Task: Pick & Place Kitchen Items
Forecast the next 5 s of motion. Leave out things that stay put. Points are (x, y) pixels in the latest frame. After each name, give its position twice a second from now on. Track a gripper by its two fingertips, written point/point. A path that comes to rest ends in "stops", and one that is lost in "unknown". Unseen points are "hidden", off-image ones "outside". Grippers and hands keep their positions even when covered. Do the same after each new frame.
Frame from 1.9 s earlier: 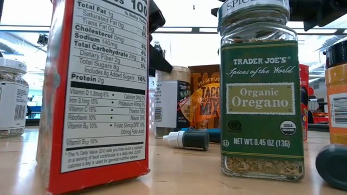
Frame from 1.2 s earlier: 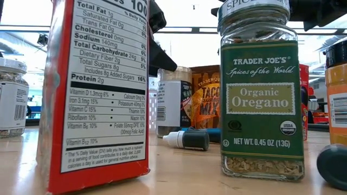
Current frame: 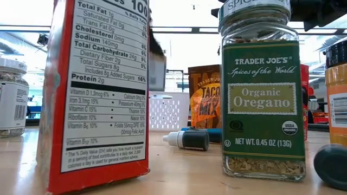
spice jar with gold lid and black label: (154, 72) (153, 106) (152, 108) stops
orange spice jar with black lid: (345, 97) (345, 97) (345, 97) (345, 97) (345, 97) (345, 97) (345, 97) (345, 97) (344, 98) (343, 98) (304, 73)
robot's left gripper: (154, 60)/(162, 58) (150, 90)/(161, 90) (148, 90)/(158, 93) (148, 89)/(159, 92) (147, 63)/(157, 61) (153, 56)/(154, 47) (149, 57)/(155, 53) (154, 50)/(162, 44) stops
robot's right gripper: outside/(211, 12) outside/(211, 13) outside/(211, 13) outside/(211, 13) (218, 0)/(211, 13) outside/(226, 3) outside outside/(304, 27) outside/(304, 57) outside/(310, 64) outside/(323, 71)

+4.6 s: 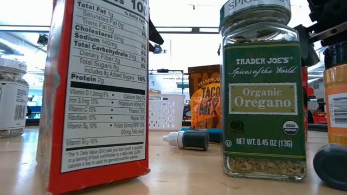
orange spice jar with black lid: (343, 98) (290, 64) (237, 30) (187, 36) (169, 59) (170, 86) (172, 108) stops
robot's left gripper: (153, 51)/(162, 44) (153, 51)/(162, 44) (154, 50)/(161, 45) (149, 45)/(157, 47) (131, 26)/(140, 27) (134, 32)/(142, 30) (136, 33)/(143, 30) (130, 45)/(134, 39) (107, 49)/(103, 36) (102, 47)/(80, 31) (56, 38)/outside
robot's right gripper: outside/(311, 67) outside/(324, 67) outside (176, 0)/(179, 6) (166, 76)/(173, 77) (165, 93)/(172, 94) (160, 83)/(169, 84) (154, 45)/(160, 50) (148, 28)/(152, 36) (149, 19)/(152, 32) (154, 23)/(154, 35)

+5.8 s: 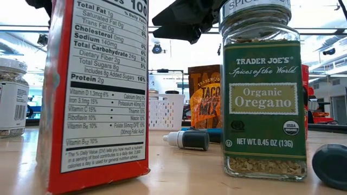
glass spice jar with white label: (8, 97) (10, 98) (12, 98) (23, 100) hidden hidden hidden hidden hidden hidden hidden
robot's left gripper: (80, 43)/(60, 3) (41, 74)/(10, 51) (32, 90)/(3, 76) (52, 85)/(41, 76) (120, 32)/(116, 23) (143, 54)/(142, 52) (141, 100)/(140, 102) (146, 97)/(144, 102) (143, 90)/(142, 97) (144, 57)/(146, 58) (143, 48)/(145, 42)
robot's right gripper: (153, 22)/(154, 34) (155, 25)/(155, 36) (155, 25)/(155, 36) (155, 26)/(155, 36) (155, 25)/(154, 35) (154, 24)/(154, 34) (154, 23)/(154, 33) (155, 25)/(154, 35) (159, 11)/(155, 22) outside outside/(208, 12)

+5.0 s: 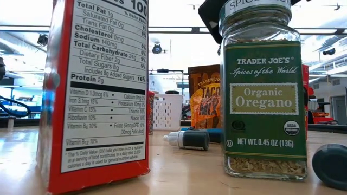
oregano jar with green label: (262, 89) (264, 89) (223, 60) (179, 35) (169, 67) (172, 98) (171, 104) (170, 109) stops
robot's left gripper: (143, 48)/(144, 43) (142, 48)/(143, 43) (141, 49)/(143, 44) (146, 44)/(149, 39) (143, 42)/(148, 42) (142, 42)/(148, 42) (142, 43)/(147, 43) (143, 44)/(148, 42) (146, 38)/(147, 21) (130, 56)/(135, 43) (131, 94)/(141, 88)
robot's right gripper: outside/(208, 12) (288, 11)/(209, 59) (252, 6)/(206, 39) outside (160, 58)/(168, 61) (162, 91)/(171, 91) (159, 95)/(170, 94) (152, 57)/(162, 59) (155, 56)/(163, 56) (173, 49)/(178, 54) (175, 41)/(179, 49)

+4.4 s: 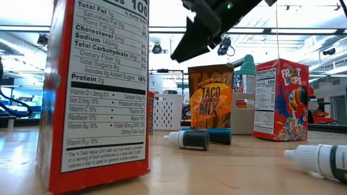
red patterned spice tin: (142, 112) (142, 112) (145, 112) (146, 112) (146, 112) (146, 112) (146, 112) (145, 112) (152, 90) (156, 74) (151, 91)
robot's left gripper: (133, 47)/(137, 32) (130, 90)/(140, 83) (133, 96)/(142, 92) (139, 92)/(143, 89) (144, 85)/(149, 77) (139, 91)/(146, 85) (137, 92)/(147, 84) (137, 107)/(144, 105) (142, 96)/(147, 93) (155, 63)/(158, 63) (147, 86)/(150, 85)
robot's right gripper: (172, 57)/(178, 60) (175, 41)/(179, 49) (175, 41)/(178, 49) (174, 41)/(178, 49) (174, 40)/(178, 48) (174, 39)/(177, 48) (174, 39)/(177, 48) (173, 39)/(177, 47) (173, 39)/(177, 47) (194, 52)/(191, 59) (195, 52)/(192, 60)

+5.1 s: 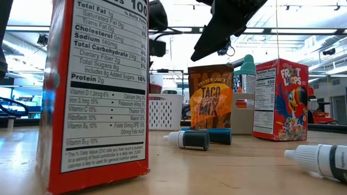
red patterned spice tin: (150, 99) (150, 108) (150, 112) stops
taco seasoning packet: (211, 100) (211, 100) (211, 100) (211, 100) (209, 98) (185, 81) (168, 69) (169, 80) (168, 79) stops
robot's left gripper: (144, 95)/(147, 95) (138, 104)/(139, 106) (135, 77)/(137, 77) (135, 38)/(138, 32) (133, 34)/(134, 30) (123, 30)/(124, 24) (125, 40)/(125, 37) (125, 40)/(125, 38) (124, 42)/(124, 40) (121, 48)/(122, 44) (121, 48)/(122, 43)
robot's right gripper: (196, 50)/(192, 59) (191, 47)/(189, 56) (191, 54)/(193, 62) (202, 67)/(203, 73) (205, 76)/(205, 79) (190, 64)/(190, 64) (160, 29)/(160, 29) (171, 62)/(171, 62) (170, 61)/(170, 60) (172, 64)/(172, 63) (174, 66)/(174, 66)

